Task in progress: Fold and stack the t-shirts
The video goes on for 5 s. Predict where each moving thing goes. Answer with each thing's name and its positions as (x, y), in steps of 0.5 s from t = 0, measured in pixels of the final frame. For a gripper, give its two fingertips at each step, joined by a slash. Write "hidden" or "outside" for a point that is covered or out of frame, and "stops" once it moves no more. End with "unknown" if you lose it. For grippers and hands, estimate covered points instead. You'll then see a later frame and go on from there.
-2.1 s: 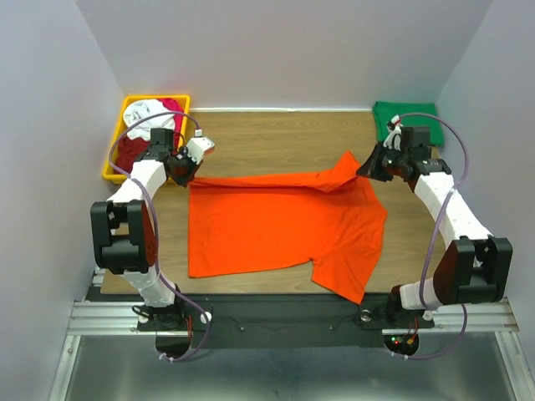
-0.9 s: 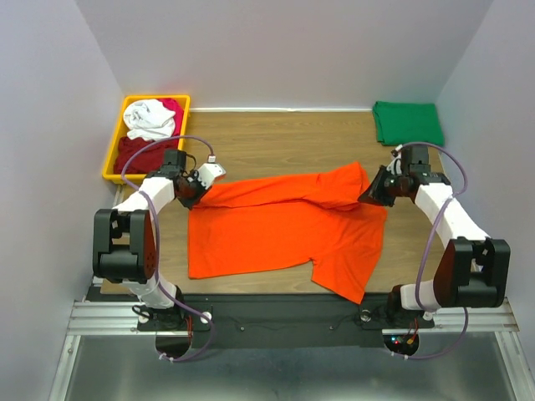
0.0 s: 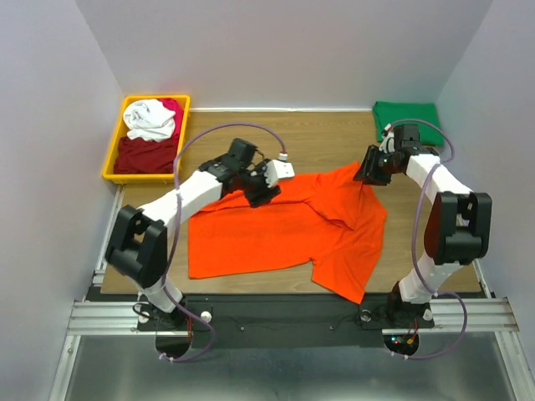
robot's left gripper: (265, 186)/(269, 201) (289, 200)/(293, 209) (276, 203)/(282, 212) (275, 201)/(282, 210) (276, 200)/(282, 209) (278, 193)/(285, 203) (302, 182)/(307, 192) (315, 177)/(320, 189) (323, 179)/(325, 182) (325, 186)/(325, 186) (319, 206)/(319, 212)
robot's right gripper: (354, 179)/(362, 182) (349, 206)/(358, 201) (338, 229)/(347, 218) (344, 222)/(349, 217) (340, 194)/(340, 194) (347, 175)/(347, 175) (341, 178)/(341, 178) (340, 179)/(340, 179) (341, 180)/(341, 180) (347, 175)/(347, 175) (349, 209)/(356, 204)

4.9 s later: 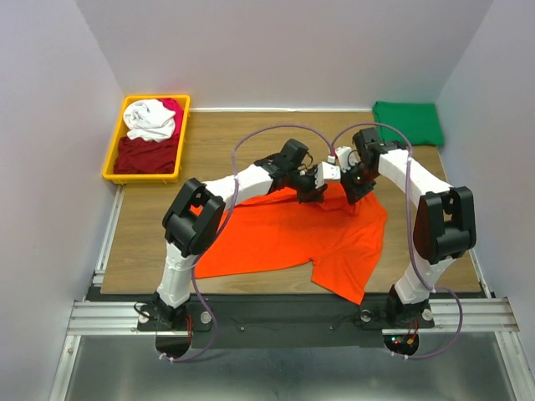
orange t-shirt: (293, 226) (293, 226) (293, 226) (298, 226) (298, 226) (298, 226) (298, 203) stops
robot's left gripper: (324, 198)/(324, 201) (272, 184)/(275, 192) (216, 185)/(223, 192) (195, 203)/(202, 210) (197, 196)/(204, 203) (203, 195)/(210, 199) (203, 169)/(210, 173) (198, 172)/(206, 179) (200, 216)/(207, 224) (206, 228)/(212, 237) (206, 233)/(207, 234)
robot's right gripper: (349, 203)/(353, 200) (363, 174)/(368, 173) (357, 177)/(360, 177) (371, 180)/(371, 180) (372, 173)/(376, 173) (359, 179)/(362, 179) (354, 160)/(364, 159) (366, 173)/(378, 166) (361, 242)/(367, 233) (360, 247)/(367, 237) (364, 243)/(364, 243)

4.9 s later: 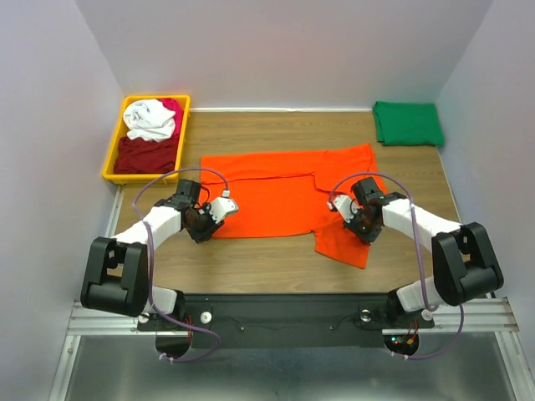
orange t-shirt: (298, 198) (295, 203) (293, 197) (293, 190) (294, 188) (294, 188) (294, 188) (293, 191) (292, 198) stops
robot's left gripper: (206, 233)/(209, 238) (203, 239)/(203, 239) (201, 222)/(201, 222) (205, 195)/(205, 195) (206, 187)/(210, 194) (194, 187)/(203, 197) (197, 206)/(208, 214) (195, 218)/(195, 218) (191, 206)/(201, 215) (274, 207)/(280, 218) (300, 225)/(306, 234)
robot's right gripper: (363, 242)/(363, 242) (368, 240)/(368, 240) (367, 215)/(367, 215) (365, 188)/(365, 188) (361, 186)/(362, 185) (380, 188)/(390, 183) (376, 214)/(383, 212) (384, 222)/(384, 222) (383, 209)/(389, 206) (366, 218)/(372, 218) (364, 222)/(371, 222)

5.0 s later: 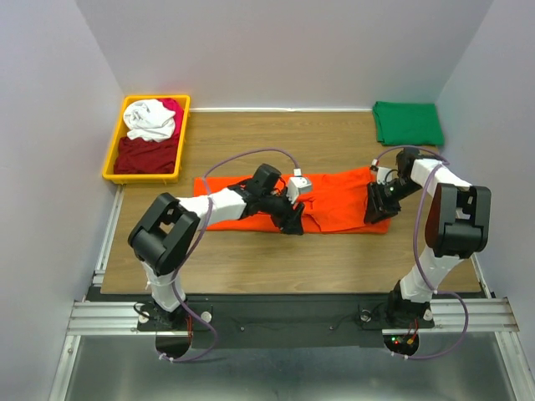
robot's left gripper: (298, 223)/(304, 233) (318, 229)/(324, 233) (325, 233)/(327, 234) (320, 221)/(320, 221) (317, 204)/(322, 210) (327, 215)/(327, 227) (329, 216)/(326, 226) (329, 223)/(328, 226) (324, 214)/(324, 214) (324, 185)/(324, 185) (315, 178)/(316, 182)
robot's right gripper: (364, 222)/(371, 222) (366, 222)/(367, 222) (366, 222)/(366, 222) (363, 203)/(363, 203) (357, 198)/(357, 198) (356, 196)/(356, 196) (355, 196)/(355, 196) (355, 196)/(355, 196) (354, 195)/(354, 195) (353, 192)/(353, 192) (354, 183)/(357, 186)

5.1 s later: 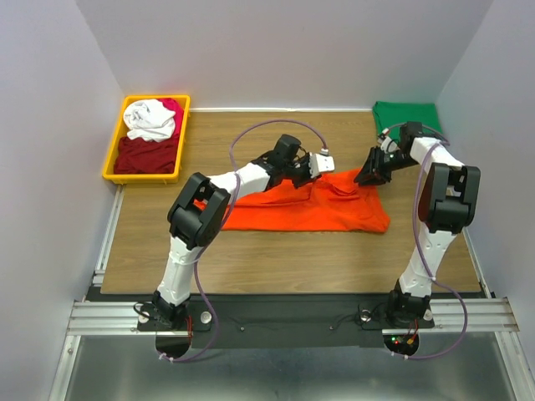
orange t-shirt: (292, 202) (292, 202) (292, 202) (292, 202) (292, 202) (292, 202) (291, 202) (290, 201) (290, 201) (283, 200) (281, 200)
robot's left gripper: (314, 175)/(315, 180) (311, 166)/(313, 172) (339, 176)/(341, 183) (331, 179)/(334, 186) (323, 178)/(327, 185) (320, 185)/(320, 185) (312, 177)/(315, 183) (259, 159)/(265, 166) (202, 213)/(210, 217) (192, 214)/(200, 218) (187, 213)/(195, 218)
robot's right gripper: (354, 182)/(358, 185) (368, 189)/(372, 190) (375, 214)/(380, 214) (377, 219)/(381, 219) (378, 220)/(381, 220) (379, 220)/(381, 220) (380, 220)/(381, 221) (383, 200)/(387, 199) (384, 226)/(387, 226) (390, 213)/(392, 213) (374, 207)/(378, 207)

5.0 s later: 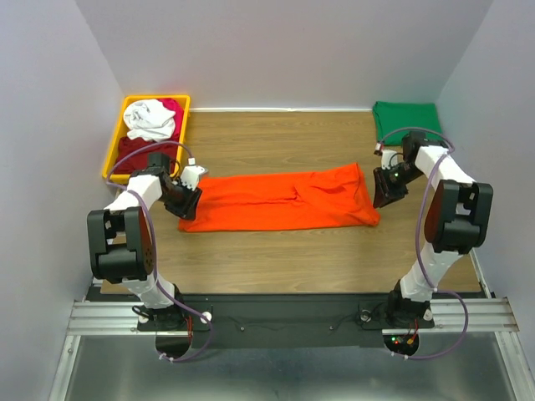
robot's left gripper: (187, 213)/(195, 218) (185, 220)/(193, 225) (185, 220)/(187, 222) (185, 222)/(191, 229) (189, 203)/(197, 212) (267, 179)/(277, 185) (294, 187)/(302, 189) (301, 185)/(301, 185) (299, 183)/(299, 183) (296, 184)/(296, 184) (295, 187)/(295, 187)
robot's right gripper: (374, 207)/(378, 207) (366, 223)/(369, 223) (374, 217)/(374, 217) (375, 219)/(375, 219) (365, 184)/(370, 183) (336, 183)/(343, 182) (334, 184)/(339, 184) (335, 183)/(335, 183) (333, 180)/(333, 180) (332, 173)/(332, 173) (335, 177)/(335, 177)

